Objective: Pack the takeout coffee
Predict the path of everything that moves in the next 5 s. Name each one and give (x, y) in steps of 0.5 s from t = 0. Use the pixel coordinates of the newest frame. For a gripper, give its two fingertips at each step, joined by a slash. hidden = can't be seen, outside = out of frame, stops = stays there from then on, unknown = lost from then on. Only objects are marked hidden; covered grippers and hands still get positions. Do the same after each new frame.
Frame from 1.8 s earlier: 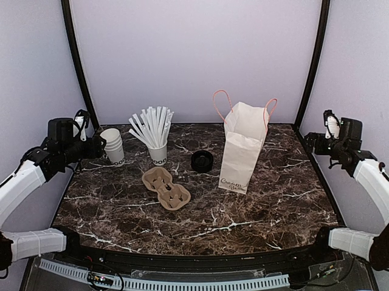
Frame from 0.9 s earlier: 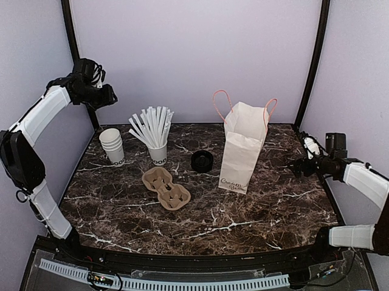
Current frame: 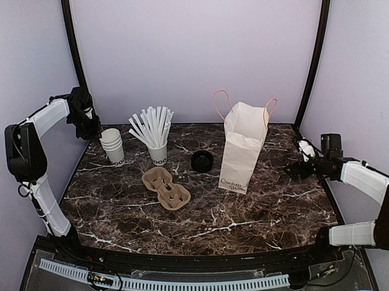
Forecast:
white paper cup: (112, 144) (111, 143) (110, 137) (115, 126) (122, 114) (132, 110) (160, 153) (187, 195) (192, 212) (188, 210) (188, 210)
white paper bag with orange handles: (243, 146) (243, 146) (243, 146) (243, 146) (243, 146) (243, 146) (243, 146) (243, 146) (243, 146) (245, 136) (247, 130)
robot's left gripper: (97, 138)/(102, 137) (100, 137)/(101, 137) (100, 130)/(101, 130) (101, 126)/(102, 126) (99, 121)/(100, 121) (118, 103)/(119, 103) (176, 178)/(176, 179) (192, 204)/(193, 205) (190, 193)/(197, 200) (169, 157)/(178, 161) (169, 156)/(177, 159)
robot's right gripper: (284, 169)/(301, 159) (284, 169)/(301, 159) (284, 169)/(300, 159) (284, 170)/(300, 159) (284, 170)/(300, 159) (282, 170)/(298, 158) (283, 173)/(290, 163) (263, 193)/(264, 193) (245, 178)/(245, 178) (249, 163)/(249, 162) (251, 146)/(251, 145)

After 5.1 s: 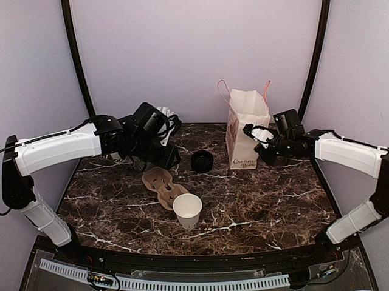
brown cardboard cup carrier: (166, 189) (166, 189) (166, 189) (166, 189) (162, 188) (148, 183) (143, 183) stops
robot's left gripper: (170, 157)/(179, 161) (175, 157)/(186, 164) (180, 160)/(189, 167) (185, 173)/(192, 179) (187, 184)/(193, 191) (170, 187)/(176, 195) (159, 180)/(166, 188) (174, 158)/(181, 165) (188, 148)/(195, 152) (194, 146)/(203, 150) (190, 149)/(199, 152)
robot's right gripper: (256, 150)/(256, 149) (266, 173)/(271, 167) (266, 176)/(270, 169) (266, 181)/(270, 173) stops

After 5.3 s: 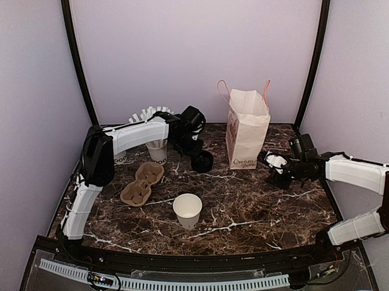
stack of black lids: (202, 162) (202, 162) (203, 162) (203, 162) (204, 162) (205, 161) (202, 160) (202, 164) (202, 166) (199, 167) (197, 171)
robot's left gripper: (190, 153)/(198, 155) (190, 154)/(197, 156) (193, 154)/(197, 155) (193, 154)/(197, 155) (194, 153)/(198, 154) (195, 156)/(198, 157) (193, 154)/(195, 155) (193, 158)/(195, 158) (194, 161)/(195, 161) (190, 163)/(192, 163) (190, 157)/(191, 156)
robot's right gripper: (266, 181)/(270, 172) (266, 181)/(270, 172) (266, 181)/(270, 173) (266, 181)/(270, 173) (266, 181)/(270, 172) (266, 181)/(270, 172) (266, 181)/(270, 172) (236, 171)/(240, 160) (211, 160)/(215, 150) (209, 162)/(214, 153) (210, 169)/(216, 160)

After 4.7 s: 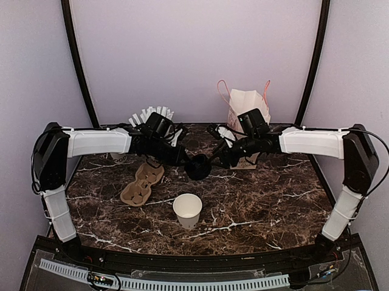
black plastic lid: (198, 164) (199, 155) (195, 158) (207, 169) (220, 181) (226, 186) (230, 189) (229, 189) (228, 189) (233, 182) (230, 177)
stack of black lids: (198, 168) (196, 173) (195, 178) stops
robot's left gripper: (189, 163)/(190, 163) (192, 156)/(194, 155) (188, 158)/(190, 158) (183, 148)/(185, 148) (208, 172)/(209, 173) (226, 194)/(228, 196) (227, 198)/(229, 198) (225, 199)/(227, 200) (226, 200)/(228, 201) (216, 189)/(224, 192) (189, 148)/(199, 157)
robot's right gripper: (208, 163)/(214, 154) (211, 169)/(217, 161) (217, 165)/(222, 155) (228, 166)/(232, 154) (256, 166)/(261, 156) (260, 187)/(261, 177) (240, 207)/(236, 195) (242, 206)/(238, 197) (240, 203)/(238, 200) (239, 196)/(239, 193) (241, 175)/(241, 173)

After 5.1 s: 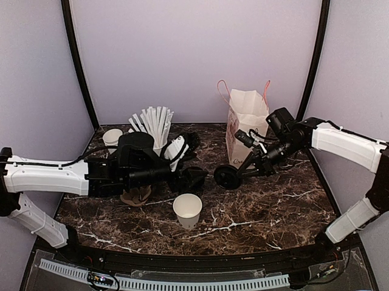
black plastic lid: (228, 177) (223, 171) (222, 169) (222, 169) (222, 169) (224, 169) (225, 170) (206, 190) (190, 191) (185, 195) (187, 200)
robot's left gripper: (194, 154)/(206, 171) (205, 157)/(213, 182) (214, 164)/(222, 190) (214, 153)/(225, 180) (216, 157)/(226, 183) (217, 157)/(226, 183) (216, 158)/(224, 181) (202, 174)/(209, 197) (183, 182)/(189, 204) (181, 182)/(188, 201) (184, 190)/(190, 207)
robot's right gripper: (238, 175)/(238, 174) (235, 167)/(235, 167) (235, 165)/(234, 165) (235, 166)/(234, 166) (234, 166)/(234, 166) (235, 166)/(234, 166) (241, 160)/(239, 160) (253, 176)/(253, 173) (252, 181)/(253, 176) stops

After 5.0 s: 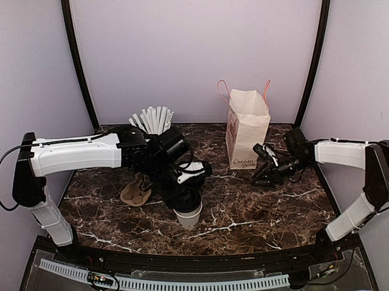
black plastic lid: (187, 200) (187, 203) (187, 204) (187, 205) (188, 206) (190, 207) (191, 208) (189, 199) (190, 202) (190, 205) (191, 207)
robot's left gripper: (184, 190)/(190, 207) (185, 192)/(191, 209) (184, 194)/(190, 211) (184, 194)/(190, 211) (186, 195)/(192, 212) (189, 198)/(194, 215) (188, 197)/(193, 215) (185, 187)/(191, 205) (187, 191)/(193, 209) (187, 194)/(193, 212) (189, 196)/(194, 214)

